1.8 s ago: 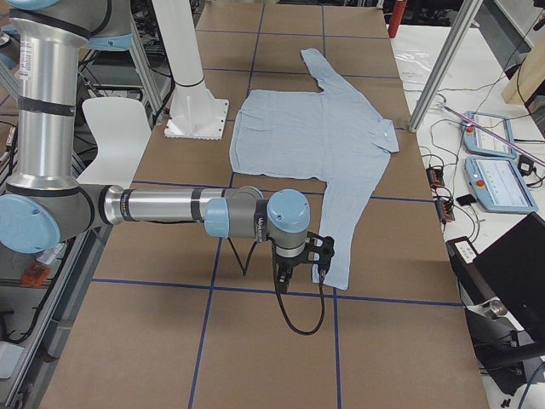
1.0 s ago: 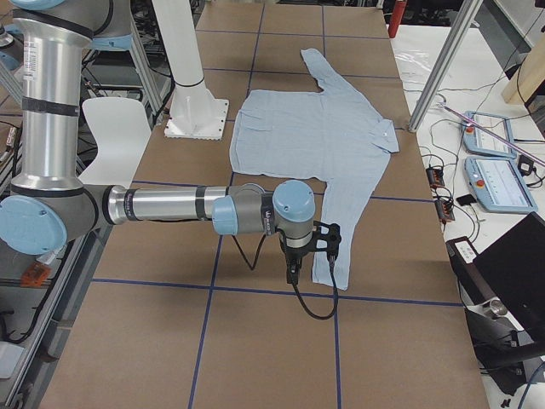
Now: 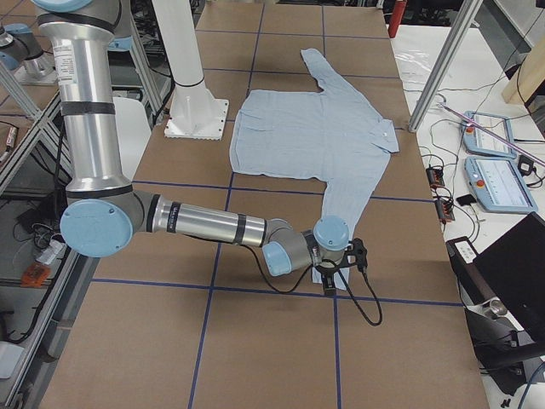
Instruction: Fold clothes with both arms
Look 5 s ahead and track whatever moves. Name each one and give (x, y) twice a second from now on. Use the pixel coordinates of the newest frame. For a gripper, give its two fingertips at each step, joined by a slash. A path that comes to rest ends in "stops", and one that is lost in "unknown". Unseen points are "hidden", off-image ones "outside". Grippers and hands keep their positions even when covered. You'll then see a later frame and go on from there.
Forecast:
light blue shirt: (320, 143) (320, 143) (320, 143) (320, 143) (320, 143) (320, 143) (320, 142) (319, 140) (318, 137) (316, 134) (315, 133)
robot's right gripper: (322, 261)/(326, 288) (325, 265)/(331, 291) (322, 268)/(327, 291) (320, 272)/(324, 292) (319, 274)/(323, 290) (322, 279)/(322, 281) (329, 252)/(329, 252) (348, 183)/(348, 184) (347, 119)/(347, 119) (341, 106)/(341, 107) (337, 104)/(337, 104)

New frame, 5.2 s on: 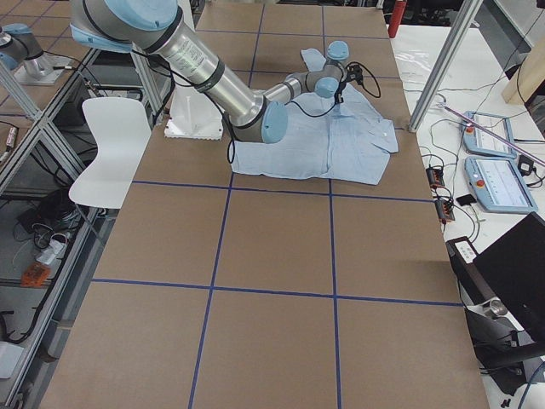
robot's left gripper: outside/(315, 1) outside/(318, 1) (322, 6)/(323, 13) (313, 33)/(314, 40) (309, 44)/(310, 51) (310, 47)/(311, 53) (311, 49)/(311, 53) (311, 49)/(311, 54) (311, 52)/(311, 52) (313, 49)/(313, 49) (323, 46)/(323, 46)
robot's right gripper: (336, 103)/(336, 103) (331, 93)/(333, 100) (329, 86)/(333, 100) (333, 100)/(337, 114) (333, 109)/(338, 125) (333, 110)/(338, 125) (333, 110)/(338, 125) (333, 110)/(338, 125) (333, 111)/(338, 127) (334, 120)/(339, 136) (336, 146)/(344, 162)

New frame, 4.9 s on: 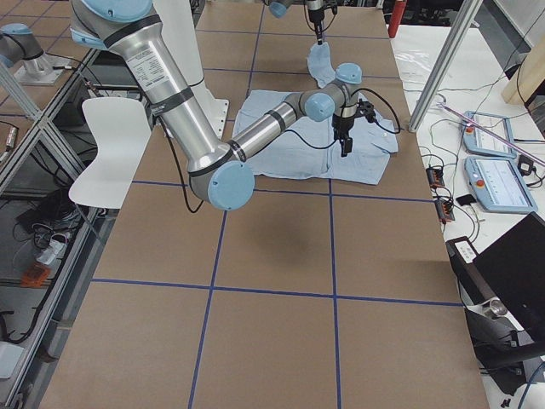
robot's left gripper: (320, 46)/(320, 46) (328, 46)/(328, 46) (337, 47)/(338, 47) (350, 54)/(350, 54) (349, 63)/(349, 63) (345, 88)/(345, 88) (340, 115)/(340, 115) (331, 130)/(331, 130) (328, 130)/(331, 132) (326, 125)/(333, 128) (313, 105)/(318, 110)
robot's right gripper: (336, 139)/(343, 156) (333, 163)/(341, 179) (332, 168)/(340, 185) (332, 167)/(340, 184) (331, 168)/(339, 184) (332, 168)/(339, 185) (332, 168)/(340, 184) (332, 167)/(340, 183) (332, 167)/(340, 183) (331, 165)/(338, 182) (309, 156)/(313, 175)

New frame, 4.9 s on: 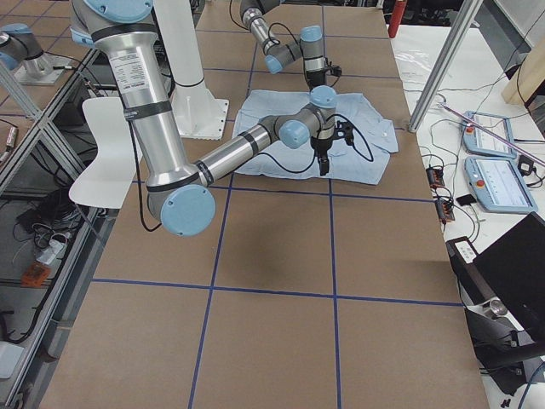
robot's left gripper: (316, 111)/(322, 116) (300, 82)/(302, 87) (293, 70)/(294, 76) (292, 70)/(293, 75) (292, 70)/(293, 75) (292, 70)/(293, 75) (292, 70)/(293, 75) (283, 71)/(284, 78) (266, 76)/(266, 85) (262, 86)/(263, 96) (258, 90)/(258, 98)
robot's right gripper: (317, 157)/(322, 175) (280, 162)/(282, 180) (254, 159)/(254, 177) (247, 165)/(246, 181) (245, 168)/(244, 179) (242, 169)/(242, 177) (241, 172)/(241, 173) (240, 164)/(240, 164) (240, 159)/(240, 159) stops

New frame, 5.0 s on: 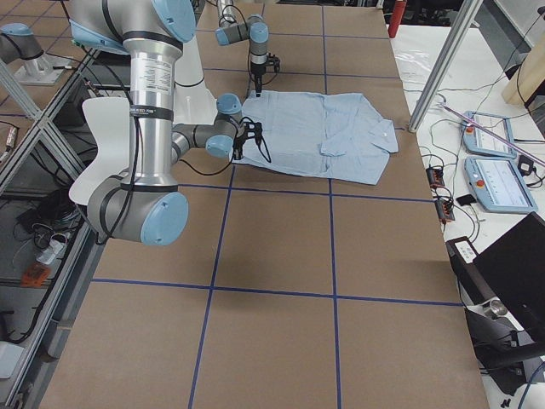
light blue shirt: (314, 135) (314, 135) (316, 135) (318, 135) (320, 135) (321, 135) (323, 135) (326, 135) (329, 135) (337, 134) (344, 134)
robot's left gripper: (258, 90)/(258, 98) (257, 93)/(258, 96) (257, 93)/(257, 93) (255, 83)/(255, 83) (255, 83)/(255, 83) (260, 81)/(260, 81) (264, 79)/(264, 79) (264, 79)/(264, 79) (281, 69)/(281, 69) (302, 61)/(302, 62) (324, 62)/(324, 62)
robot's right gripper: (241, 158)/(241, 158) (241, 157)/(241, 157) (243, 156)/(243, 156) (247, 153)/(247, 153) (255, 151)/(255, 151) (257, 150)/(257, 150) (260, 151)/(260, 151) (262, 151)/(262, 151) (274, 145)/(274, 145) (308, 138)/(308, 138) (341, 138)/(341, 138)

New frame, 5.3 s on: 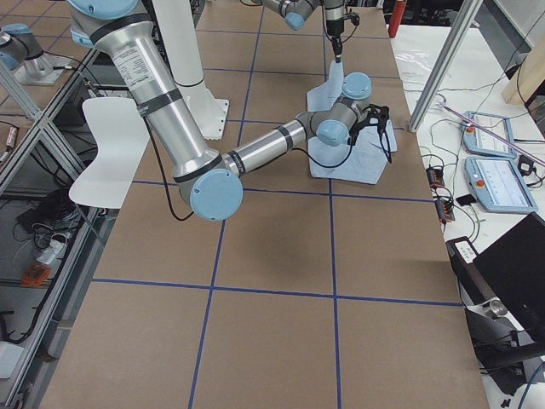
light blue shirt: (347, 134) (348, 135) (348, 136) (349, 137) (349, 138) (349, 138) (349, 138) (349, 138) (343, 141) (331, 147) (318, 154)
robot's left gripper: (338, 64)/(338, 64) (349, 73)/(349, 74) (354, 80)/(354, 80) (354, 80)/(355, 82) (353, 74)/(357, 80) (350, 70)/(354, 75) (350, 69)/(353, 74) (349, 69)/(353, 74) stops
robot's right gripper: (354, 140)/(354, 140) (364, 150)/(364, 150) (368, 156)/(368, 156) (371, 155)/(370, 158) (365, 147)/(363, 163) (330, 153)/(328, 172) (318, 162)/(316, 180) (318, 164)/(317, 180) (318, 173)/(318, 175) (302, 174)/(302, 174) (259, 171)/(259, 171)

